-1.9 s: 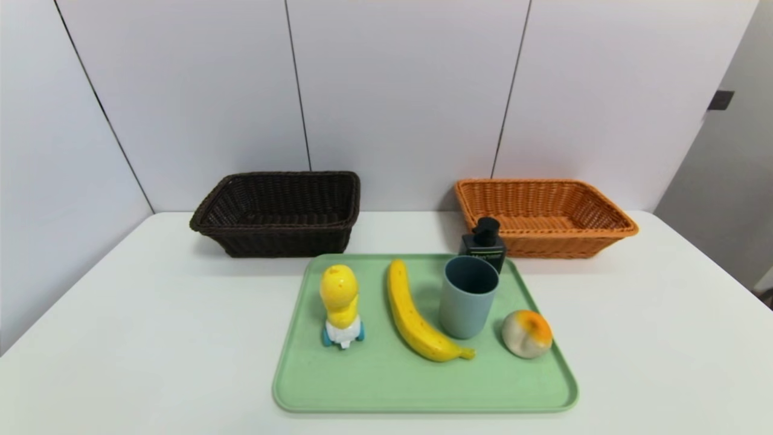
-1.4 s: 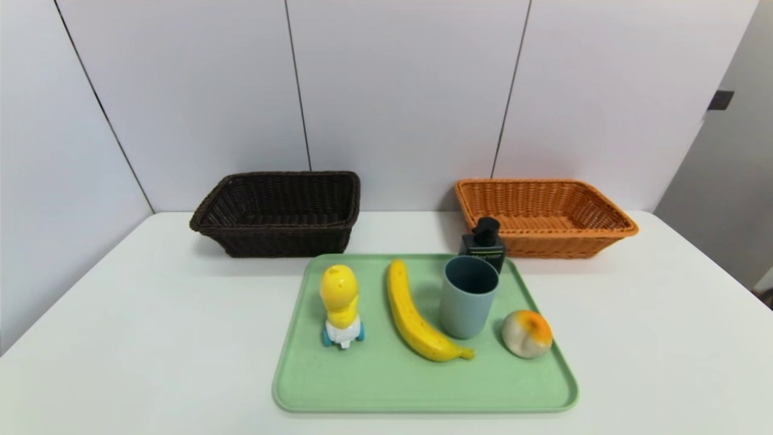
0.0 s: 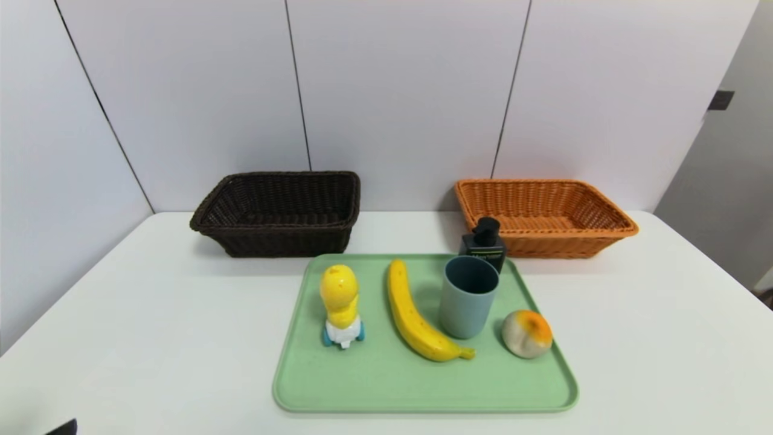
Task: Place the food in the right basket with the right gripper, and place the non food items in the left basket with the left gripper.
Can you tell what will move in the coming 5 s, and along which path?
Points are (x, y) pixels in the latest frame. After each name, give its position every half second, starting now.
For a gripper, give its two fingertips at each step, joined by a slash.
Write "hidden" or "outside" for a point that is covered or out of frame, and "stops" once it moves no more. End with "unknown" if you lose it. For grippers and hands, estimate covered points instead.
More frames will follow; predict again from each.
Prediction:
robot's left gripper: outside/(69, 429) (83, 273)/(153, 285) (209, 241)/(265, 267) (269, 275)/(331, 299) (279, 294)/(344, 320) (289, 307)/(353, 336) (325, 305)/(383, 330) (327, 302)/(385, 325) (323, 300)/(380, 323) (314, 295)/(371, 317) (304, 293)/(364, 311)
robot's right gripper: outside (739, 340)/outside (650, 272)/(704, 252) (598, 277)/(645, 251) (580, 287)/(628, 263) (572, 296)/(619, 273) (572, 297)/(619, 274) (572, 304)/(619, 280) (572, 312)/(618, 287) (572, 317)/(618, 292) (566, 315)/(611, 290)

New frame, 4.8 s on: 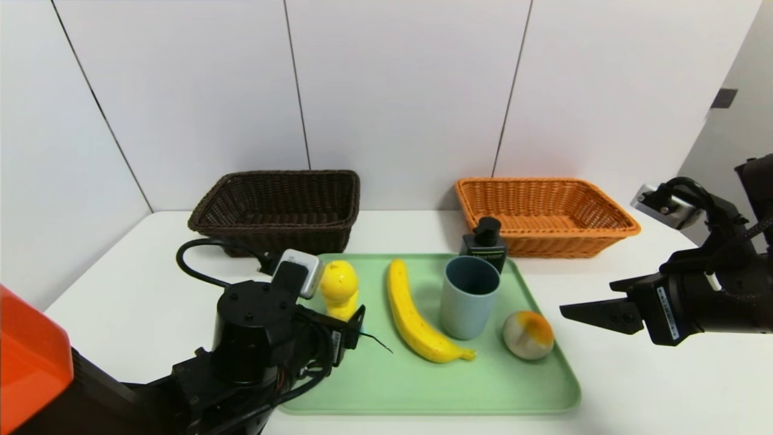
robot's left gripper: (305, 290)/(363, 309) (308, 297)/(371, 312) (313, 295)/(376, 305) (318, 303)/(380, 314) (318, 297)/(380, 311) (313, 289)/(374, 301) stops
robot's right gripper: (567, 311)/(613, 287) (565, 317)/(609, 291) (563, 318)/(607, 291) (562, 319)/(605, 293) (559, 322)/(599, 295) (559, 322)/(599, 295) (559, 328)/(600, 300) (559, 331)/(599, 302) (561, 332)/(601, 302) stops

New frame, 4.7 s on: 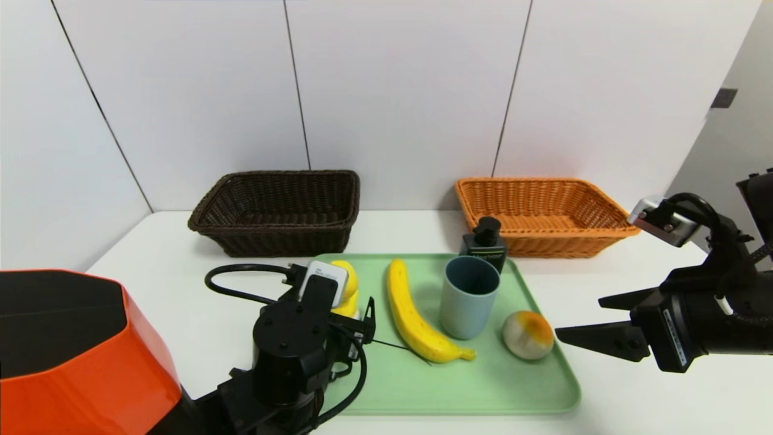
yellow duck toy on wheels: (342, 302) (341, 301) (339, 294) (337, 290) (333, 285) (328, 274) (311, 262) (259, 210) (216, 165) (228, 168) (241, 171)
robot's left gripper: (311, 283)/(371, 300) (312, 284)/(371, 301) (328, 285)/(353, 291) (333, 287)/(346, 290) (330, 279)/(343, 282) (327, 270)/(340, 274) (311, 262)/(326, 267) (262, 205)/(277, 209) (209, 166)/(223, 167) (219, 166)/(231, 167) (242, 172)/(253, 172)

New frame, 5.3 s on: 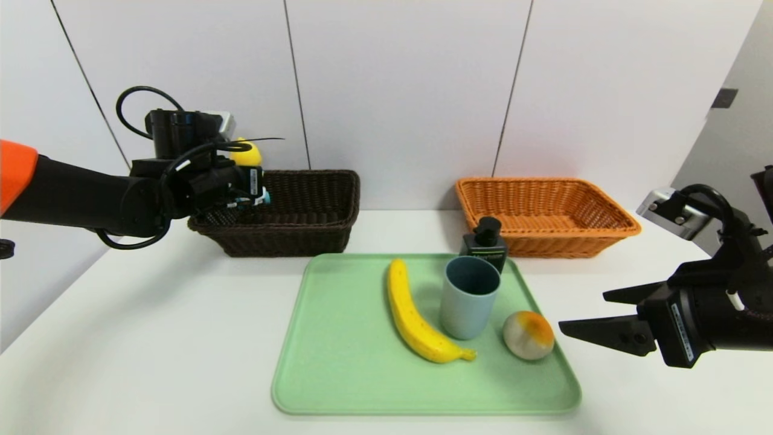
yellow duck toy on wheels: (248, 173) (254, 189) (276, 197) (301, 213) stops
robot's left gripper: (246, 176)/(256, 176) (250, 189)/(260, 190) (245, 193)/(267, 194) (230, 183)/(269, 182) (209, 161)/(258, 160) (174, 144)/(232, 153) (135, 115)/(202, 136) (128, 160)/(195, 164) (136, 267)/(187, 274) (128, 302)/(171, 318) (116, 313)/(157, 334)
robot's right gripper: (567, 329)/(607, 298) (568, 329)/(609, 298) (569, 330)/(610, 299) (569, 329)/(610, 299) (574, 328)/(615, 298) (584, 325)/(626, 295) (592, 320)/(635, 292) (602, 308)/(646, 280) (598, 251)/(644, 231) (523, 203)/(570, 192) (421, 199)/(474, 187)

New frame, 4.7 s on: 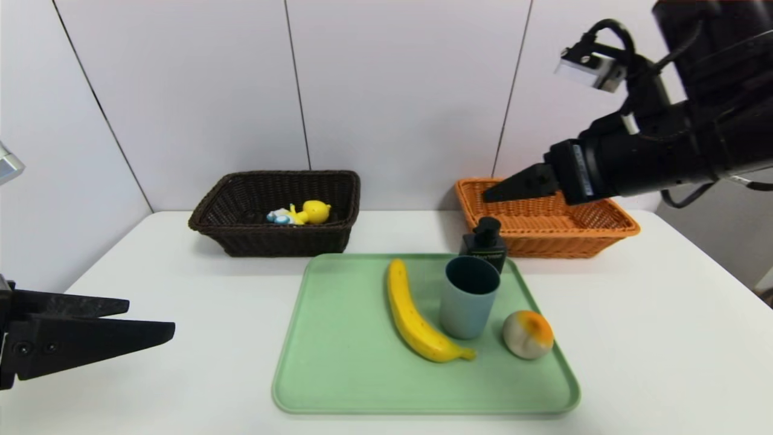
robot's left gripper: (125, 305)/(167, 323) (113, 316)/(153, 338) (111, 317)/(150, 341) (108, 324)/(147, 350) (106, 336)/(145, 365) (103, 339)/(141, 369) (105, 342)/(144, 373) (105, 344)/(143, 375) (103, 347)/(141, 379) stops
robot's right gripper: (486, 200)/(535, 189) (399, 214)/(453, 198) (366, 258)/(421, 233) (360, 280)/(413, 246) (365, 293)/(415, 256) (369, 304)/(416, 266) (372, 306)/(419, 268) (370, 299)/(420, 259) (369, 316)/(426, 266) (388, 361)/(444, 294) (375, 369)/(431, 307)

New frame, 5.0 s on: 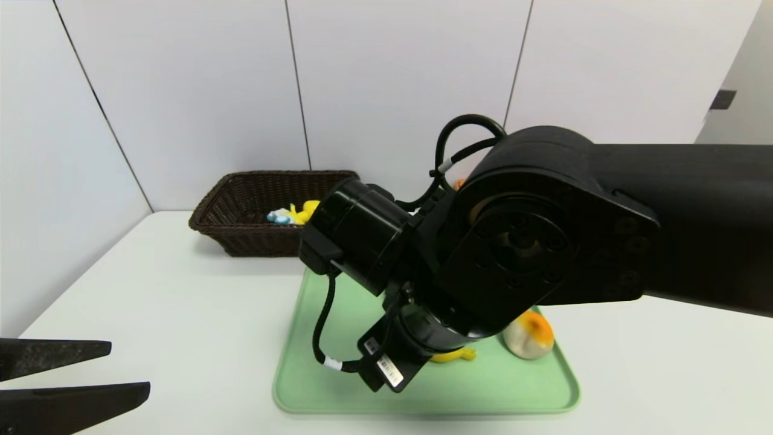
yellow banana: (418, 321) (418, 321) (418, 321) (418, 321) (418, 321) (418, 321) (409, 327) (400, 324) (383, 312) (372, 266) (430, 193)
robot's left gripper: (107, 347)/(142, 381) (112, 346)/(149, 379) (115, 347)/(152, 380) (116, 348)/(153, 381) (116, 348)/(153, 381) (116, 348)/(153, 381) (115, 348)/(153, 381) (112, 348)/(148, 383) (101, 352)/(134, 391) (91, 351)/(120, 395) (104, 334)/(136, 372)
robot's right gripper: (375, 369)/(431, 307) (377, 363)/(437, 313) (376, 356)/(435, 314) (373, 350)/(433, 314) (369, 343)/(429, 313) (368, 345)/(428, 318) (371, 349)/(418, 328) (385, 339)/(402, 331) (373, 338)/(392, 329) (354, 288)/(376, 279) (434, 194)/(454, 190)

